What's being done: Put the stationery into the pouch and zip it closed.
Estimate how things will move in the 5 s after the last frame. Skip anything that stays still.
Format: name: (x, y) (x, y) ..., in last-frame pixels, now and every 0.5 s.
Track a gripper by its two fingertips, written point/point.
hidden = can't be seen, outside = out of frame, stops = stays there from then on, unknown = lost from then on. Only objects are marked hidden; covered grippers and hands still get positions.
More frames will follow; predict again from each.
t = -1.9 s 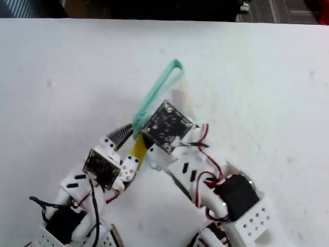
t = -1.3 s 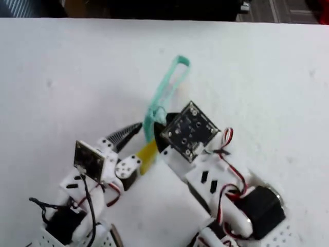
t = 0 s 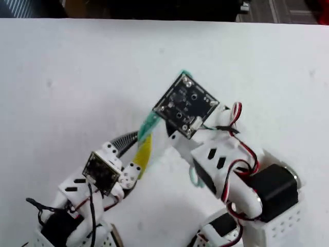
clear zip pouch with teal trim: (167, 121) (168, 119) (163, 122) (169, 131) (163, 126) (160, 124) (157, 122) (156, 121) stops
left gripper: (146, 130)/(151, 132) (148, 128)/(166, 138) (144, 129)/(162, 145) (153, 135)/(159, 140) (148, 130)/(154, 133) (144, 128)/(150, 132) (140, 127)/(145, 132) (139, 127)/(144, 132) (137, 126)/(143, 131) (138, 126)/(144, 132) (138, 127)/(152, 139)
right gripper: (165, 113)/(169, 110) (161, 105)/(165, 102) (149, 122)/(153, 119) (149, 120)/(153, 117) (156, 111)/(160, 108) (153, 126)/(165, 111) (150, 141)/(170, 114) (147, 140)/(165, 108) (144, 134)/(158, 111) (148, 129)/(158, 114) (148, 118)/(156, 105)

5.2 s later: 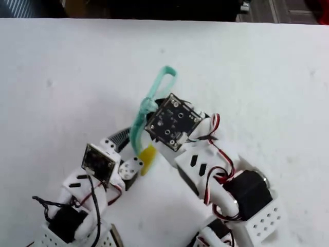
left gripper: (138, 127)/(156, 143) (138, 127)/(152, 138) (137, 128)/(148, 133) (137, 128)/(145, 129) stops
right gripper: (147, 113)/(155, 101) (149, 108)/(156, 98) (151, 102)/(157, 94) (153, 96)/(159, 90) (157, 88)/(161, 83) (161, 79)/(165, 75) (174, 67)/(177, 64) (182, 54)/(186, 51) (183, 48)/(187, 45) stops

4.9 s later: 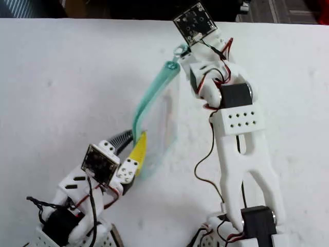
clear zip pouch with teal trim: (157, 117) (157, 117) (157, 117) (157, 117) (159, 119) (158, 118) (158, 118) (157, 118) (156, 118) (156, 115) (155, 107)
left gripper: (139, 129)/(145, 131) (139, 129)/(145, 131) (139, 129)/(145, 131) (139, 130)/(146, 132) (140, 133)/(146, 135) (139, 133)/(146, 135) (139, 133)/(146, 135) (139, 133)/(146, 135) (139, 133)/(146, 135) (141, 134)/(152, 141) (133, 134)/(155, 147)
right gripper: (185, 48)/(188, 45) (185, 48)/(188, 45) (184, 48)/(188, 45) (190, 49)/(195, 46) (222, 59)/(235, 56) (232, 72)/(256, 68) (227, 76)/(257, 75) (196, 83)/(224, 81) (164, 91)/(191, 87) (149, 94)/(168, 90) (154, 87)/(161, 85)

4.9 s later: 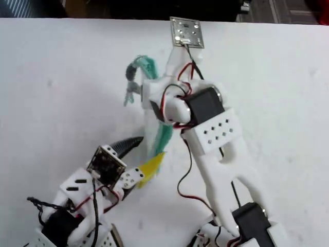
clear zip pouch with teal trim: (157, 111) (147, 93) (156, 88) (158, 106) (157, 113) (158, 117) stops
left gripper: (143, 138)/(165, 152) (90, 121)/(114, 124) (62, 113)/(84, 107) (61, 111)/(82, 103) (71, 109)/(92, 106) (82, 108)/(105, 109) (74, 114)/(102, 118) (65, 127)/(97, 135) (79, 133)/(105, 143) (67, 138)/(83, 141) (59, 134)/(61, 135)
right gripper: (155, 90)/(162, 88) (150, 75)/(156, 73) (176, 67)/(181, 65) (190, 93)/(194, 91) (191, 104)/(196, 103) (191, 111)/(195, 109) (192, 115)/(200, 113) (195, 120)/(209, 116) (208, 121)/(223, 117) (234, 119)/(245, 117) (247, 132)/(251, 132)

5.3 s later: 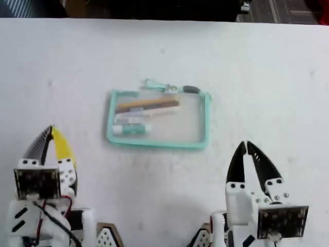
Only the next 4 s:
left gripper: (51, 126)/(53, 127) (66, 133)/(69, 134) (80, 139)/(83, 140) (85, 142)/(89, 142) (86, 150)/(89, 150) (87, 154)/(90, 155) stops
right gripper: (243, 141)/(248, 140) (220, 139)/(224, 139) (204, 139)/(208, 139) (215, 143)/(218, 143) (214, 147)/(217, 147) (212, 159)/(215, 159) (210, 169)/(214, 169) stops

